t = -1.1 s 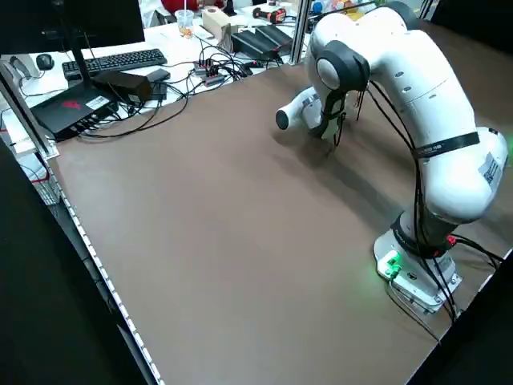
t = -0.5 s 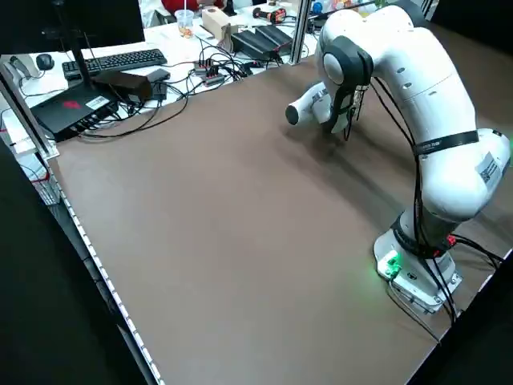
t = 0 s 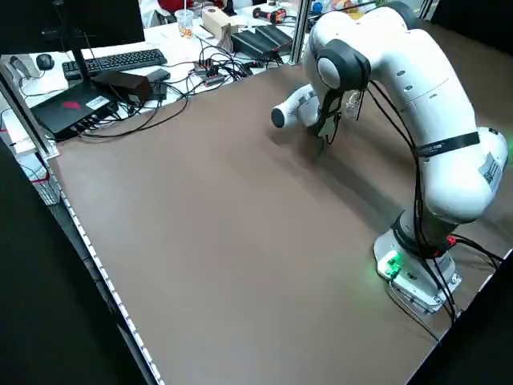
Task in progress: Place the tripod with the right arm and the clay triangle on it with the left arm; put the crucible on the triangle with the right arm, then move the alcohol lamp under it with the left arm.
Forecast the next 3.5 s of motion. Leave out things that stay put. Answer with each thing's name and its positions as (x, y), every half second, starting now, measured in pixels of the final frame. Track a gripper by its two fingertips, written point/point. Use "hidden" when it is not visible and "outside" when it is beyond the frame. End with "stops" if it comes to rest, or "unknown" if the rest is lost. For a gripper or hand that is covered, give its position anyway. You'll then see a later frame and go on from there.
robot gripper: (327, 100)/(344, 113) (308, 83)/(325, 93) (298, 69)/(315, 78) (294, 58)/(311, 64) (295, 46)/(313, 51) (300, 35)/(320, 37) (305, 26)/(325, 26) (301, 27)/(321, 29)

